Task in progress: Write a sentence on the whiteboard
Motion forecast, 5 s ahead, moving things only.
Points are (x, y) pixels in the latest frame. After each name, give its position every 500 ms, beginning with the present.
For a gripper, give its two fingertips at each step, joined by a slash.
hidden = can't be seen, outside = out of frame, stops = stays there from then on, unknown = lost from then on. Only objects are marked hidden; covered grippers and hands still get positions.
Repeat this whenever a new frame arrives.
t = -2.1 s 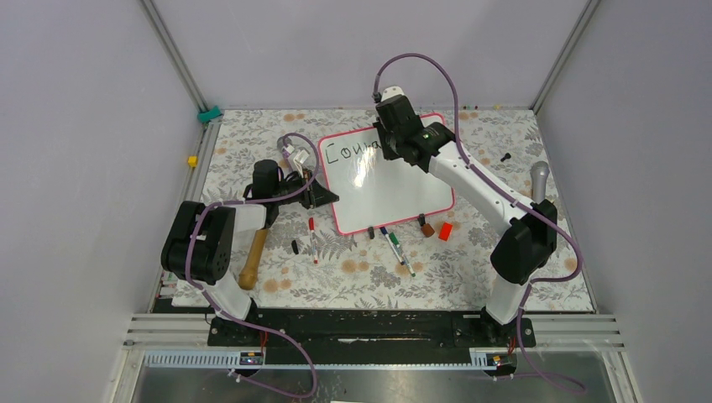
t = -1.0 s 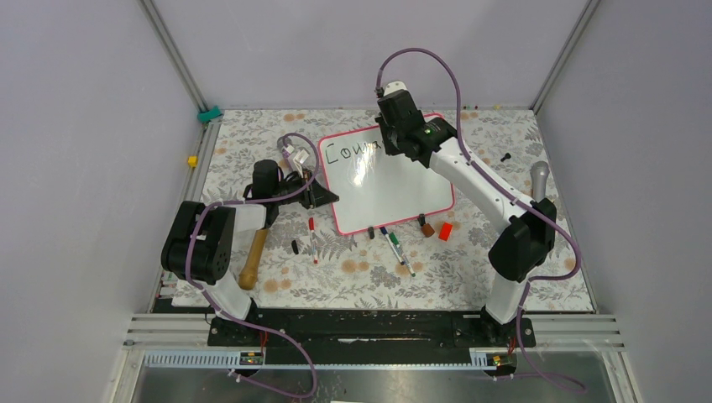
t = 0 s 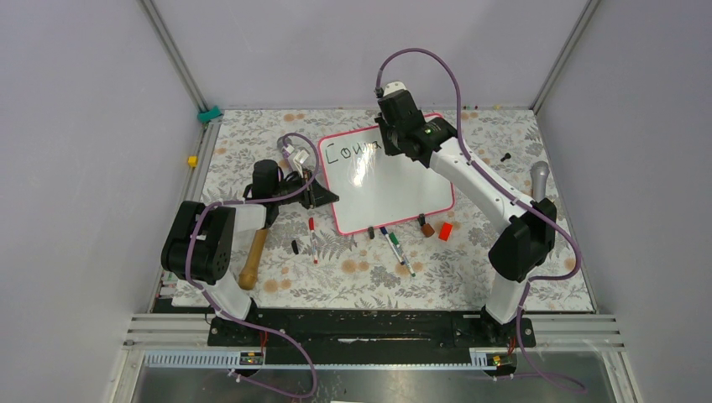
robot's right gripper: (391, 144)/(394, 143) (395, 150)/(397, 149) (393, 156)/(395, 155) (391, 155)/(394, 154) (389, 154)/(392, 153) (403, 150)/(406, 149) (405, 150)/(408, 150) (406, 147)/(409, 147) (402, 136)/(405, 136) (400, 145)/(403, 144) (400, 146)/(403, 145)

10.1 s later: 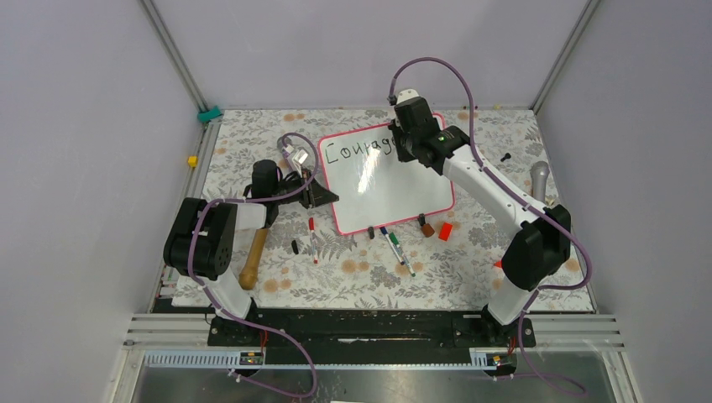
black marker: hidden hidden (407, 153) (422, 165) hidden (436, 177) (422, 174) (414, 167) (420, 160) (421, 160) (410, 164)
robot's right gripper: (403, 150)/(406, 149) (411, 146)/(414, 145) (404, 152)/(407, 152) (420, 165)/(423, 165) (443, 172)/(446, 172) (432, 174)/(435, 174) (418, 174)/(421, 174) (411, 166)/(413, 165) (418, 161)/(421, 161) stops

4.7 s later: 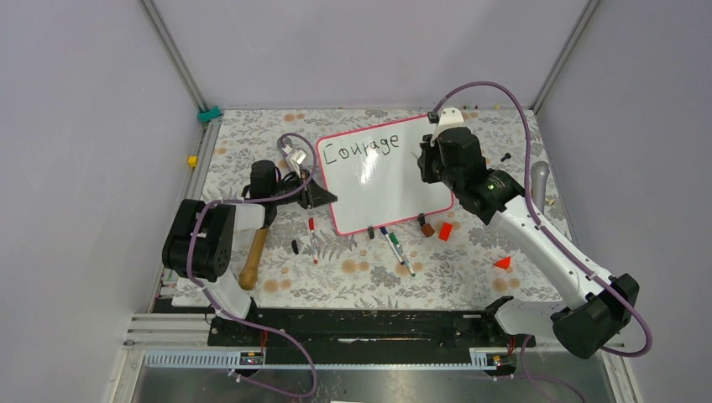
black marker: (422, 160) (399, 168) hidden hidden hidden hidden hidden hidden hidden hidden hidden
robot's right gripper: (420, 161)/(423, 160) (398, 169)/(401, 168) (368, 171)/(370, 170) (353, 176)/(356, 175) (351, 173)/(353, 171) (349, 173)/(352, 171) (350, 173)/(353, 172) stops

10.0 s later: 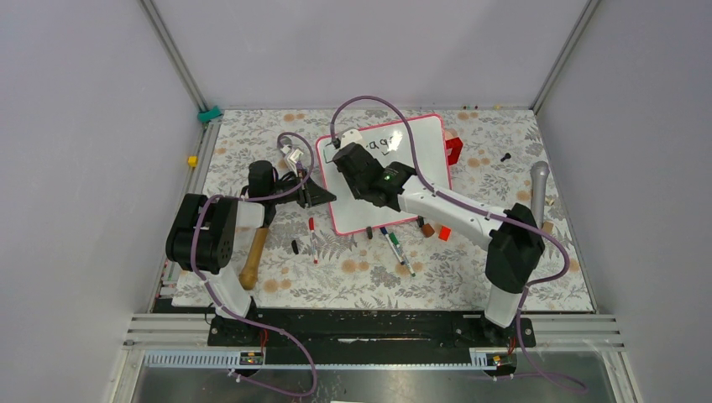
robot's right gripper: (360, 183)/(363, 181) (358, 178)/(361, 177) (357, 174)/(360, 173) (360, 174)/(363, 173) (361, 174)/(364, 173) (363, 176)/(366, 175) (365, 182)/(368, 180) (374, 179)/(377, 178) (380, 175)/(383, 174) (393, 174)/(396, 173) (389, 174)/(392, 173)

